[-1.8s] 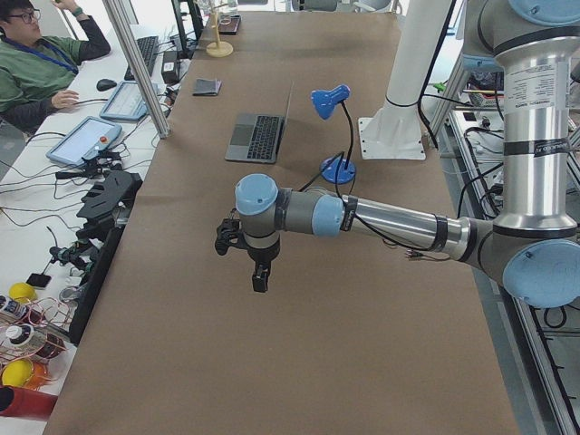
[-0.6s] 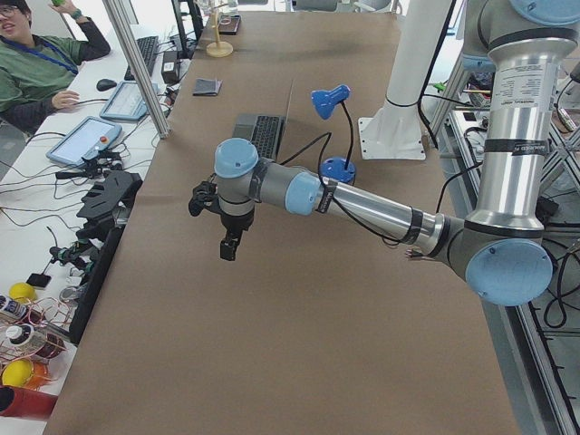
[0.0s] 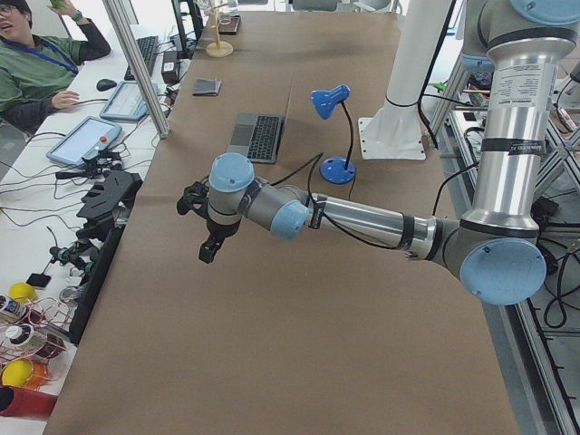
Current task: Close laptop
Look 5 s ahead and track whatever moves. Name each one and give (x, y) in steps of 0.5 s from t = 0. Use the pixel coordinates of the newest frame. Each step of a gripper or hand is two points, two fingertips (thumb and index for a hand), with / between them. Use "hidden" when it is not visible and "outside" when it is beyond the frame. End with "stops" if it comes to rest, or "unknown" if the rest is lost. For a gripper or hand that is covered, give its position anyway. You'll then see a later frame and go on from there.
left gripper: (204, 261)/(208, 258) (202, 246)/(206, 245) (201, 231)/(205, 232) (217, 207)/(221, 208) (234, 184)/(238, 184) (250, 164)/(254, 164) (266, 155)/(269, 155) (281, 147)/(284, 146) (288, 143)/(290, 141) (289, 139)/(291, 137) (289, 135)/(291, 133)
right gripper: outside outside outside outside outside (298, 31)/(301, 31) (306, 52)/(309, 52) (314, 73)/(316, 73) (314, 79)/(317, 80) (308, 81)/(311, 82) (302, 82)/(304, 83)
hand on the left: (75, 92)/(79, 96) (66, 78)/(71, 82) (56, 64)/(64, 68) (58, 64)/(65, 70) (59, 64)/(66, 71) (61, 65)/(67, 73) (60, 67)/(67, 73) (60, 70)/(66, 73) (57, 70)/(64, 72) (58, 76)/(65, 79) (61, 83)/(67, 86)
hand on the right: (51, 9)/(54, 2) (49, 21)/(46, 10) (47, 32)/(38, 19) (48, 39)/(40, 29) (48, 46)/(41, 39) (50, 47)/(44, 42) (56, 31)/(49, 24) (63, 14)/(54, 5) (62, 10)/(54, 1) (65, 8)/(59, 1) (68, 6)/(65, 1)

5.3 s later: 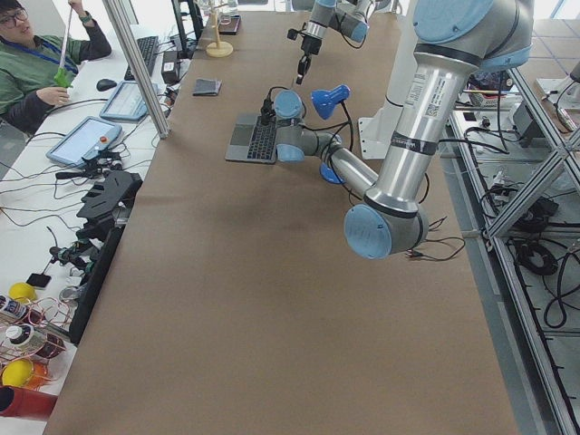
left gripper: (289, 132)/(291, 130) (284, 130)/(286, 128) (278, 127)/(280, 125) (271, 126)/(273, 124) (263, 126)/(265, 124) (254, 128)/(256, 127) (245, 139)/(248, 137) (236, 149)/(239, 148) (233, 151)/(236, 150) (233, 149)/(236, 149) (228, 151)/(232, 153)
right gripper: (297, 83)/(300, 84) (291, 83)/(294, 84) (285, 83)/(288, 84) (279, 83)/(281, 84) (272, 85)/(275, 86) (266, 89)/(269, 89) (261, 95)/(263, 96) (255, 101)/(258, 102) (253, 95)/(256, 95) (252, 83)/(255, 83) (252, 70)/(254, 70)
hand on the left: (63, 88)/(69, 92) (55, 75)/(61, 79) (47, 62)/(54, 67) (43, 55)/(49, 61) (41, 56)/(47, 62) (39, 56)/(45, 62) (37, 56)/(44, 62) (36, 55)/(43, 61) (38, 57)/(45, 63) (41, 59)/(48, 65) (43, 62)/(50, 68)
hand on the right: (71, 5)/(69, 1) (66, 6)/(64, 1) (62, 7)/(59, 2) (58, 8)/(54, 3) (55, 11)/(50, 6) (52, 13)/(46, 8) stops

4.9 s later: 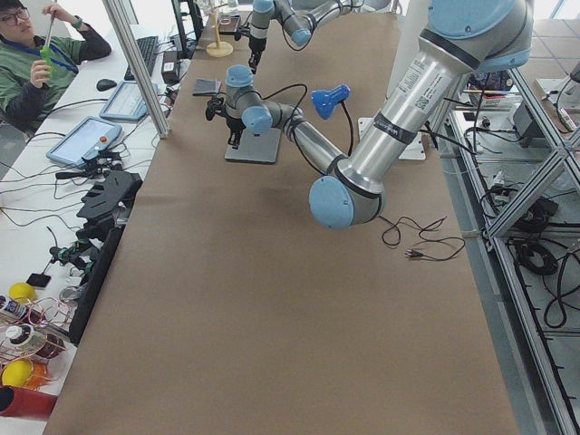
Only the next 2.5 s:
left gripper: (232, 147)/(236, 148) (211, 169)/(216, 172) (209, 213)/(217, 216) (209, 259)/(220, 263) (213, 290)/(226, 293) (224, 292)/(237, 296)
right gripper: (251, 73)/(254, 73) (253, 54)/(256, 54) outside outside outside outside
hand on the left: (43, 61)/(51, 67) (43, 65)/(49, 70) (50, 75)/(55, 81) (57, 86)/(62, 92) (65, 95)/(70, 101) (73, 101)/(79, 106)

